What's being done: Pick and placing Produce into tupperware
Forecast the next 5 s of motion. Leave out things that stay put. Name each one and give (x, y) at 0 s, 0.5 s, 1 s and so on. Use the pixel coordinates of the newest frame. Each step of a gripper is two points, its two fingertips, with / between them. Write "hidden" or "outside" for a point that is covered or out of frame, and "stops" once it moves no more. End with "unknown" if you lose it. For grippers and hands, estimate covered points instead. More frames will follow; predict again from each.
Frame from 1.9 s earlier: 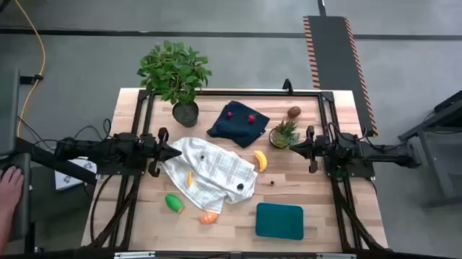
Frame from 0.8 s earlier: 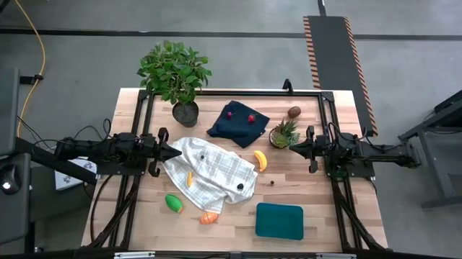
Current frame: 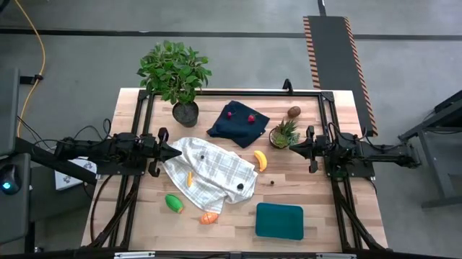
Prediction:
robot's right gripper: (288, 148)/(288, 148) (288, 148)/(288, 148) (288, 148)/(288, 148) (289, 148)/(289, 148) (305, 122)/(305, 122) (322, 98)/(322, 98) (331, 73)/(331, 73) (327, 74)/(327, 74) (316, 77)/(316, 77) (305, 84)/(305, 84) (302, 89)/(312, 90)

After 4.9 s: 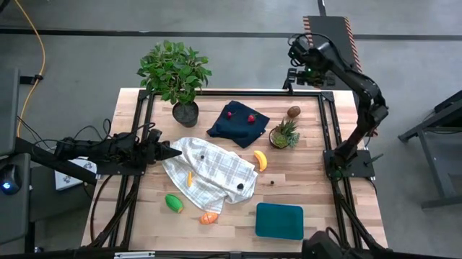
robot's right gripper: (304, 85)/(311, 86) (291, 102)/(299, 106) (292, 102)/(299, 108) (295, 105)/(302, 111) (293, 101)/(303, 110) (289, 103)/(300, 113) (292, 104)/(302, 113) stops

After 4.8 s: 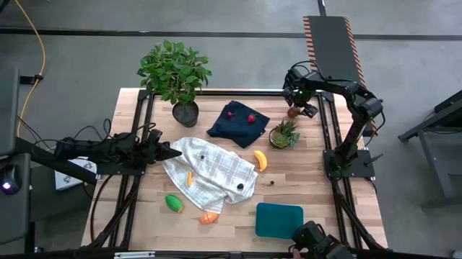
brown kiwi: (294, 112) (293, 112) (293, 113) (292, 113) (292, 111) (291, 106) (287, 99) (274, 88) (272, 86) (287, 86) (315, 99)
robot's right gripper: (290, 107)/(299, 114) (291, 108)/(298, 114) (290, 108)/(298, 114) (289, 109)/(297, 115) (289, 109)/(297, 115) (288, 104)/(296, 110) (284, 94)/(292, 101) (268, 82)/(274, 88) (267, 79)/(272, 85) (284, 81)/(286, 83) (313, 97)/(311, 95)

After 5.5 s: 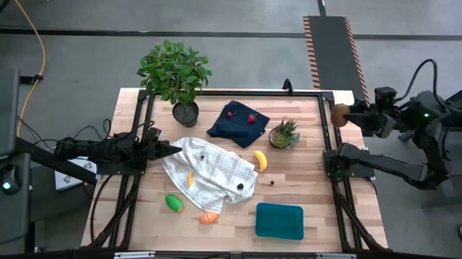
brown kiwi: (340, 115) (342, 121) (342, 122) (342, 123) (342, 124) (343, 127) (343, 129) (341, 127) (335, 118) (319, 105) (296, 107)
robot's right gripper: (340, 114)/(334, 109) (343, 120)/(334, 115) (343, 121)/(334, 115) (343, 122)/(334, 116) (343, 123)/(334, 117) (345, 127)/(335, 121) (346, 130)/(336, 124) (342, 126)/(332, 120) (337, 118)/(329, 111) (314, 104)/(316, 98) (292, 106)/(297, 99)

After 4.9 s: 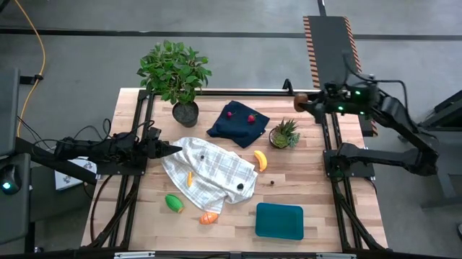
brown kiwi: (301, 102) (276, 124) (271, 155) (274, 182) (267, 198) (268, 211) hidden hidden hidden hidden hidden
robot's right gripper: (296, 103)/(301, 97) (274, 129)/(275, 121) (270, 159)/(270, 150) (274, 186)/(275, 176) (263, 202)/(268, 194) (264, 213)/(272, 205) (270, 222)/(279, 215) (271, 225)/(281, 219) stops

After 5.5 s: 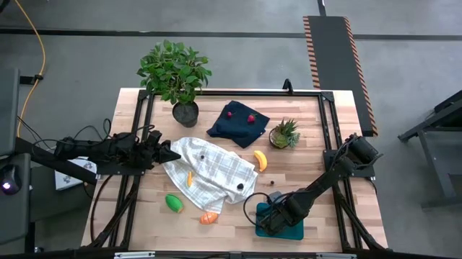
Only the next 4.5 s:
robot's right gripper: (270, 224)/(283, 220) (266, 225)/(279, 220) (266, 217)/(279, 212) (265, 201)/(279, 196) (259, 178)/(272, 172) (256, 159)/(269, 152) (258, 158)/(270, 152) (257, 164)/(269, 159) (254, 159)/(266, 156) (255, 160)/(266, 157)

